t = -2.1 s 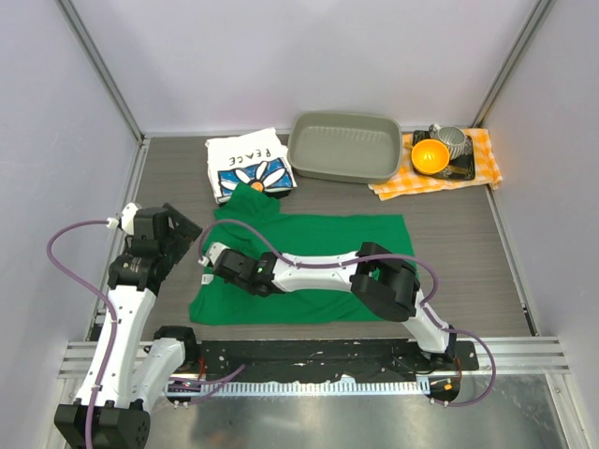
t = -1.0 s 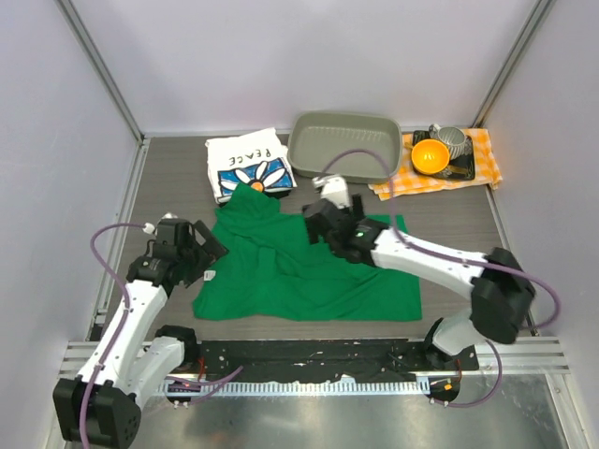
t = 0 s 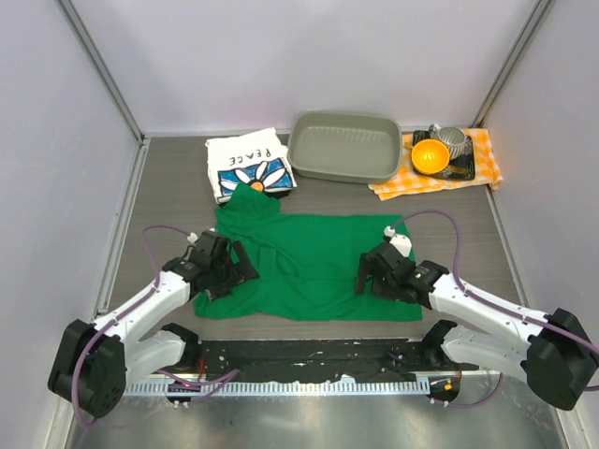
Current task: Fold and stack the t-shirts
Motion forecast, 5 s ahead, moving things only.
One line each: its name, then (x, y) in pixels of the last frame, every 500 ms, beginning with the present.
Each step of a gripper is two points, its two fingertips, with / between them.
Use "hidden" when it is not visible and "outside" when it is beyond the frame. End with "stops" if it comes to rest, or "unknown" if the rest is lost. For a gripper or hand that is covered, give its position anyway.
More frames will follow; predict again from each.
robot's left gripper: (231, 291)/(257, 275) (218, 302)/(245, 283) (202, 302)/(227, 279) (228, 225)/(258, 210) (212, 196)/(237, 180) (227, 184)/(241, 176) (235, 185)/(243, 181) (238, 188)/(238, 188) (232, 177)/(232, 177) (234, 182)/(234, 182) (234, 186)/(234, 185)
robot's right gripper: (357, 287)/(389, 293) (363, 292)/(395, 300) (369, 289)/(402, 297) (359, 218)/(391, 226) (357, 207)/(388, 215) (358, 211)/(389, 218) (356, 217)/(387, 223) (357, 217)/(387, 223) (386, 218)/(414, 230) (389, 218)/(414, 229) (392, 217)/(405, 223)

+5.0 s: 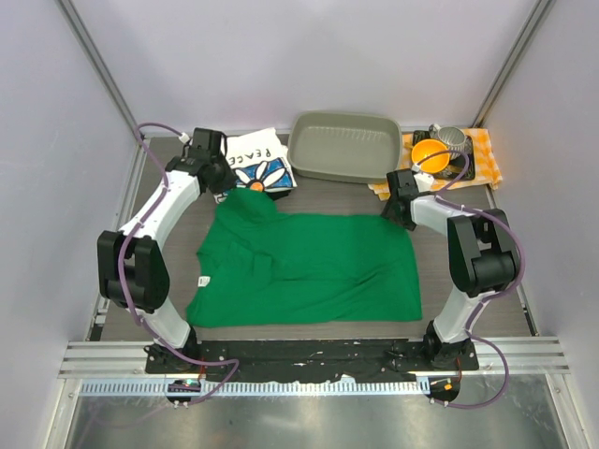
green t-shirt: (301, 267) (301, 266) (301, 266) (306, 281) (305, 284) stops
robot's left gripper: (234, 185)/(234, 185) (232, 194)/(232, 194) (221, 195)/(221, 195) (209, 239)/(209, 239) (201, 280)/(212, 272) (201, 277)/(224, 258) (215, 257)/(238, 240) stops
robot's right gripper: (391, 217)/(406, 224) (396, 219)/(397, 219) (394, 220)/(395, 220) (402, 236)/(403, 236) (376, 264)/(396, 267) (375, 243)/(405, 249) (361, 253)/(379, 254) (368, 280)/(373, 280) (371, 266)/(387, 267) (408, 260)/(422, 265) (407, 263)/(418, 268)

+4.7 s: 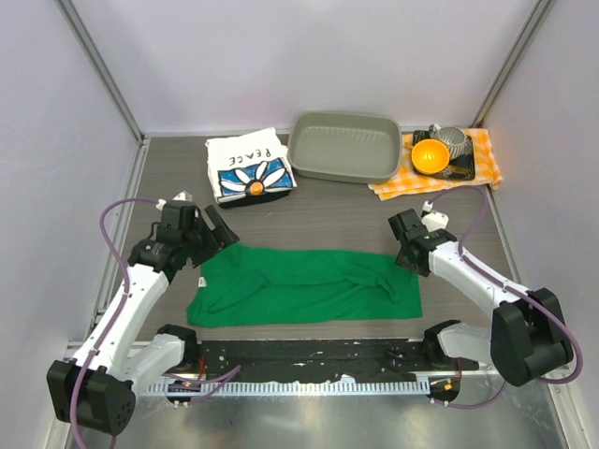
robot's left gripper: (214, 253)/(237, 237) (214, 253)/(237, 238) (213, 253)/(236, 239) (212, 253)/(235, 239) (210, 254)/(233, 240) (208, 254)/(232, 240) (206, 257)/(230, 242) (213, 274)/(236, 260) (206, 263)/(225, 245) (205, 260)/(223, 241) (205, 259)/(223, 240)
robot's right gripper: (407, 264)/(419, 269) (405, 265)/(416, 269) (406, 266)/(412, 269) (408, 265)/(408, 265) (411, 254)/(411, 254) (412, 252)/(412, 252) (403, 220)/(433, 236) (297, 256)/(324, 251) (252, 275)/(270, 268) (247, 291)/(263, 284) (243, 282)/(258, 275)

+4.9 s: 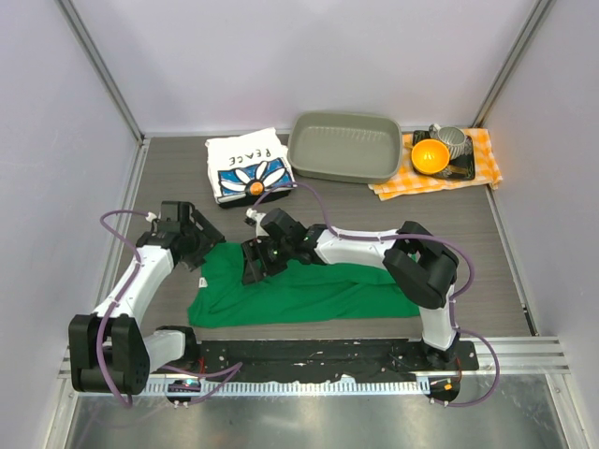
green t-shirt: (306, 284) (306, 284) (306, 284) (306, 284) (306, 284) (306, 284) (306, 284) (307, 281) (336, 268) (373, 255) (373, 255)
robot's left gripper: (205, 259)/(223, 240) (204, 259)/(222, 240) (203, 259)/(221, 240) (205, 261)/(223, 242) (206, 262)/(223, 243) (206, 261)/(223, 243) (171, 262)/(193, 239) (165, 266)/(186, 242) (162, 263)/(183, 239) (170, 258)/(190, 234) (194, 253)/(214, 234)
robot's right gripper: (244, 283)/(259, 276) (247, 279)/(262, 271) (253, 280)/(261, 276) (258, 281)/(259, 280) (264, 310)/(271, 304) (258, 301)/(282, 278) (211, 291)/(234, 269) (220, 302)/(240, 279) (256, 238)/(284, 234) (308, 205)/(334, 213) (334, 195)/(369, 198)

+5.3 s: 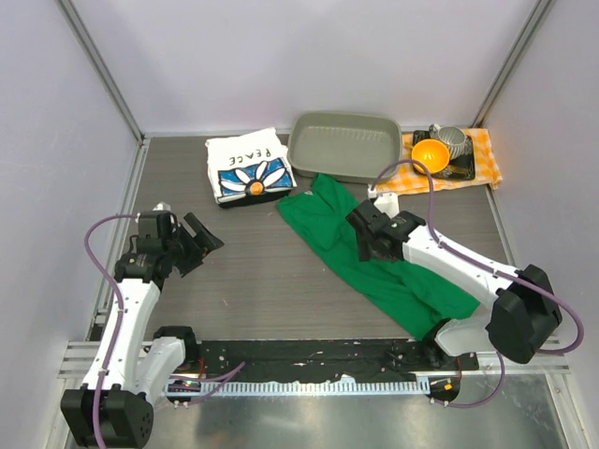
green t-shirt: (373, 255) (373, 255) (371, 256) (355, 254) (313, 249) (291, 266) stops
robot's left gripper: (202, 260)/(221, 242) (203, 259)/(222, 242) (203, 260)/(223, 242) (200, 260)/(220, 243) (200, 261)/(221, 244) (206, 254)/(227, 238) (228, 283)/(245, 270) (251, 321)/(266, 309) (259, 330)/(271, 321) (258, 341)/(269, 332) (263, 340)/(271, 333)
robot's right gripper: (372, 254)/(407, 251) (375, 266)/(409, 264) (363, 270)/(395, 271) (348, 267)/(378, 267) (277, 242)/(304, 248) (260, 263)/(290, 270) (318, 273)/(352, 275) (329, 308)/(358, 309) (311, 314)/(337, 316) (311, 319)/(336, 322) (308, 325)/(330, 328)

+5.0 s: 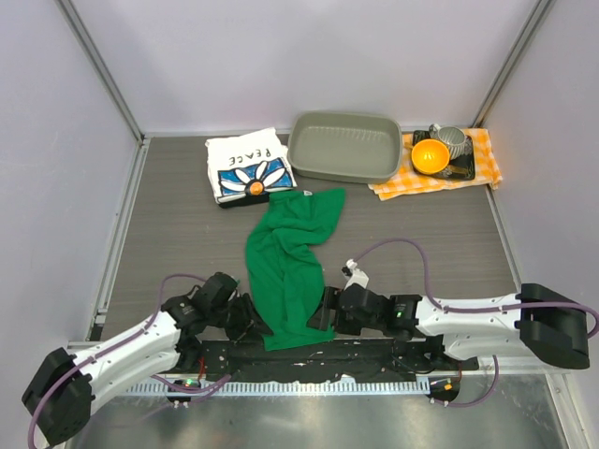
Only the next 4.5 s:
green t-shirt: (291, 266) (291, 267) (293, 265) (297, 259) (300, 253) stops
robot's left gripper: (263, 340)/(271, 333) (268, 338)/(269, 338) (278, 332)/(278, 331) (289, 308)/(289, 308) (279, 301)/(279, 301) (282, 279)/(282, 278) (278, 264)/(278, 264) (282, 253)/(282, 253) (248, 232)/(269, 215) (253, 290)/(274, 277)
robot's right gripper: (308, 325)/(330, 328) (315, 334)/(318, 334) (322, 341)/(323, 341) (307, 335)/(307, 335) (333, 311)/(334, 311) (336, 286)/(337, 286) (324, 276)/(325, 276) (328, 261)/(329, 261) (317, 232)/(349, 231) (307, 288)/(339, 283)

